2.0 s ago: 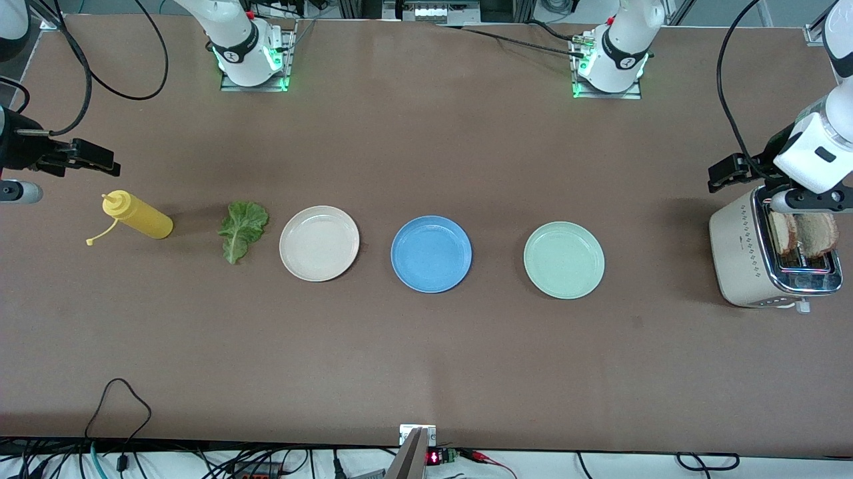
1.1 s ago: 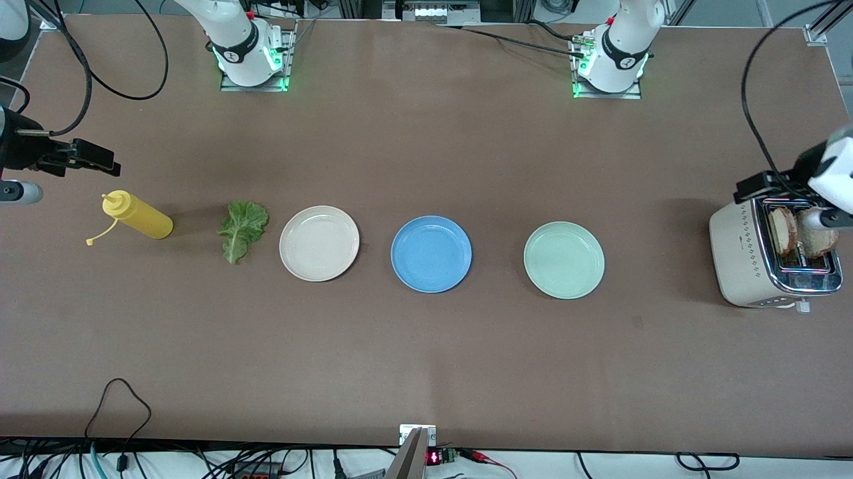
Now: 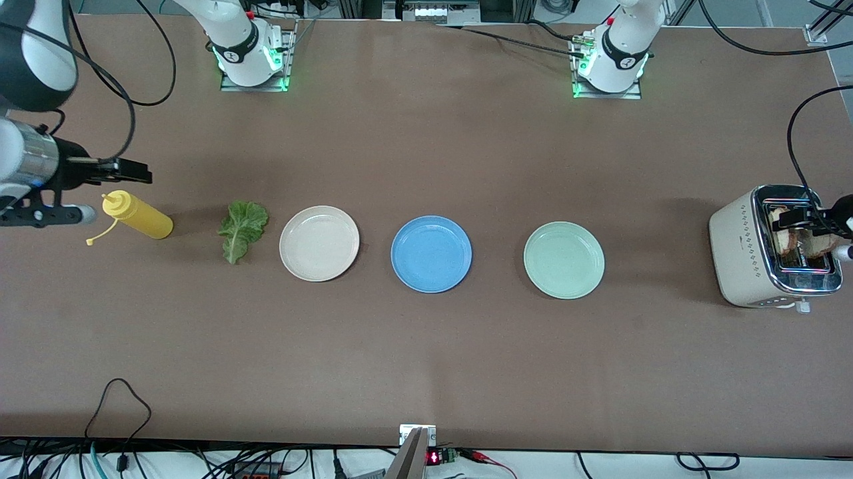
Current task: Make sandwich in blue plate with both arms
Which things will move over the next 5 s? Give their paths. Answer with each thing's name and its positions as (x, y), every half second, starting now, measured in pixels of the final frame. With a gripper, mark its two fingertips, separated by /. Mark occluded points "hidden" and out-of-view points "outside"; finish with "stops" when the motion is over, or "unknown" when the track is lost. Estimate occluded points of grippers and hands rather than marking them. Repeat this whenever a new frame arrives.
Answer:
bread slice: (782, 233) (783, 232) (781, 217) (723, 202) (563, 233) (471, 244) (444, 246) (432, 247) (423, 249) (433, 254) (433, 254)
green lettuce leaf: (243, 230) (243, 230) (243, 230) (243, 230) (243, 230) (245, 228) (248, 228) (251, 229) (262, 227) (297, 224) (372, 225)
robot's left gripper: (774, 227)/(812, 232) (772, 230)/(787, 232) (809, 211)/(813, 212) (729, 194)/(732, 196) (564, 234)/(566, 235) (475, 240)/(477, 241) (439, 227)/(441, 227) (432, 236)/(434, 236) (426, 242)/(442, 243) (453, 259)/(477, 260) (536, 265)/(569, 273)
robot's right gripper: (102, 181)/(149, 179) (161, 221)/(201, 218) (189, 231)/(226, 229) (202, 244)/(237, 242) (215, 243)/(248, 240) (229, 245)/(238, 245) (229, 245)/(232, 244) (219, 244)/(222, 244) (243, 241)/(245, 241) (276, 236)/(278, 237) (355, 228)/(357, 230)

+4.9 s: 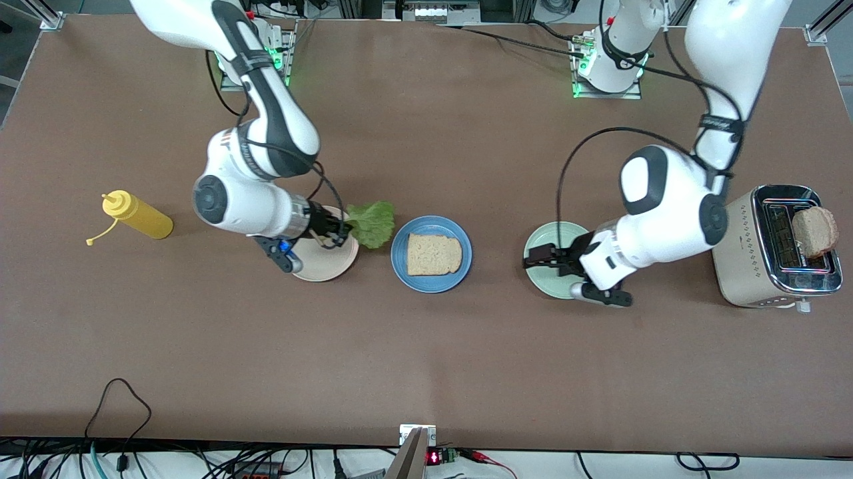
green lettuce leaf: (367, 224) (410, 239) (443, 253) (436, 257) stops
robot's left gripper: (525, 264)/(556, 272) (635, 252)/(677, 258) (718, 217)/(767, 217) (718, 198)/(768, 198) (707, 191)/(757, 192) stops
robot's right gripper: (346, 228)/(348, 230) (401, 247)/(402, 250) (424, 249)/(427, 256) (415, 240)/(430, 267) (387, 247)/(409, 273) (306, 234)/(339, 253) (204, 195)/(244, 202) (112, 171)/(152, 161) (56, 186)/(91, 161) (61, 198)/(85, 165) (92, 211)/(110, 179)

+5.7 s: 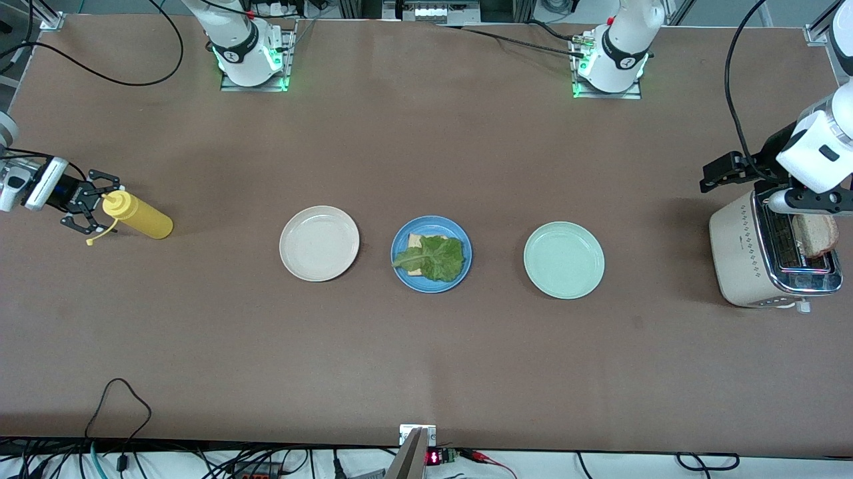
yellow mustard bottle: (139, 214) (139, 214) (139, 214) (140, 216) (150, 227) (160, 240) (193, 245) (270, 238) (303, 236) (333, 233) (364, 230)
robot's left gripper: (703, 188)/(752, 190) (703, 189)/(752, 191) (701, 185)/(751, 187) (705, 185)/(755, 187) (705, 188)/(756, 189) (707, 188)/(757, 189) (707, 188)/(757, 189) (706, 188)/(757, 189) (708, 187)/(758, 188) (711, 186)/(761, 187) (749, 200)/(796, 198)
robot's right gripper: (118, 230)/(134, 198) (131, 234)/(146, 203) (145, 240)/(158, 209) (150, 242)/(163, 211) (167, 247)/(175, 225) (175, 259)/(182, 236) (205, 261)/(211, 236) (257, 251)/(266, 226) (302, 239)/(311, 216) (344, 237)/(350, 216) (345, 246)/(351, 224)

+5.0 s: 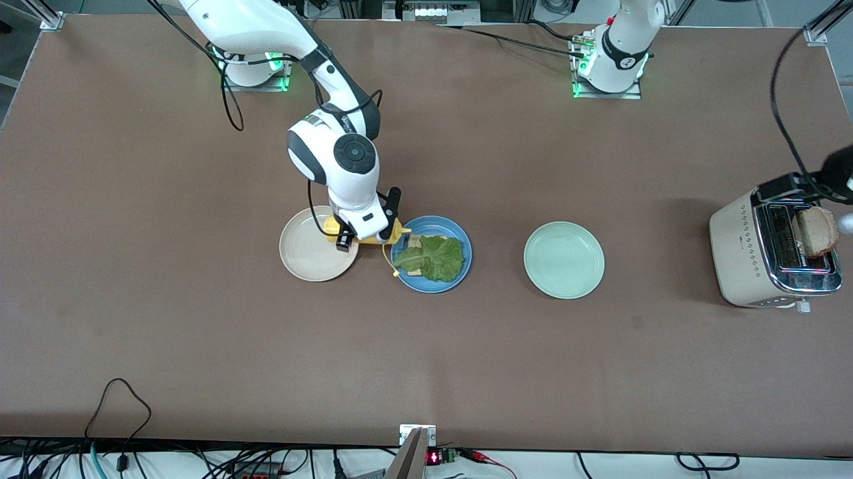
bread slice: (814, 233) (814, 233) (814, 233) (814, 233) (815, 232) (821, 224) (733, 223) (575, 241) (486, 252) (438, 243) (429, 240)
yellow mustard bottle: (365, 230) (308, 244) (219, 238) (153, 222) (132, 209) stops
robot's left gripper: (752, 201)/(799, 199) (812, 227)/outside (817, 228)/outside (806, 223)/(844, 231) (813, 221)/(822, 223) (843, 202)/(849, 204) (751, 202)/(756, 205) (580, 223)/(584, 225) (495, 239)/(499, 240) (447, 227)/(450, 228) (439, 224)/(441, 224)
robot's right gripper: (345, 246)/(351, 225) (294, 261)/(302, 237) (205, 264)/(210, 237) (157, 241)/(158, 216) (152, 230)/(155, 208) (154, 229)/(157, 208) (154, 231)/(158, 208) (145, 234)/(153, 202) (117, 236)/(126, 203) (49, 224)/(61, 187) outside/(14, 170)

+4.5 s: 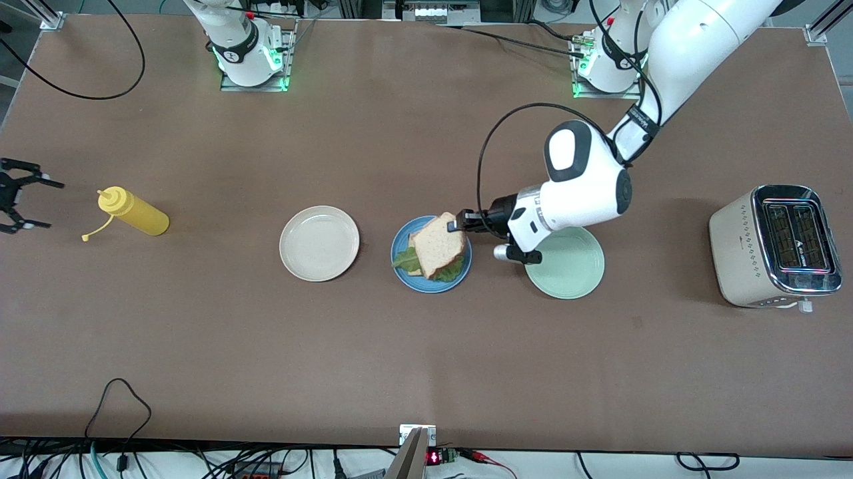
robot's left gripper: (448, 228)/(451, 228) (439, 224)/(441, 224) (437, 226)/(440, 227) (435, 230)/(438, 231) (443, 239)/(461, 246) (460, 252)/(481, 260) (506, 254)/(531, 265) (584, 258)/(622, 266) (684, 244)/(734, 248) (715, 240)/(766, 241) (724, 239)/(775, 239)
robot's right gripper: (50, 224)/(62, 188) outside/(13, 170) (49, 207)/(88, 172) (83, 188)/(130, 178) (63, 181)/(116, 175) (61, 168)/(113, 164) (71, 170)/(124, 166) (68, 176)/(121, 172) (66, 182)/(119, 178) stops

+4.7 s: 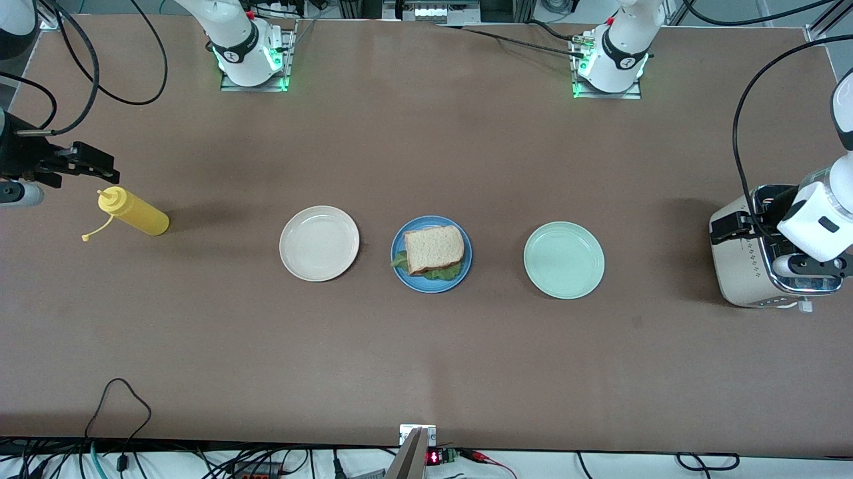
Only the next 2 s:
robot's left gripper: (714, 239)/(765, 240) (729, 234)/(781, 234) (743, 213)/(798, 212) (733, 187)/(787, 186) (723, 177)/(776, 175)

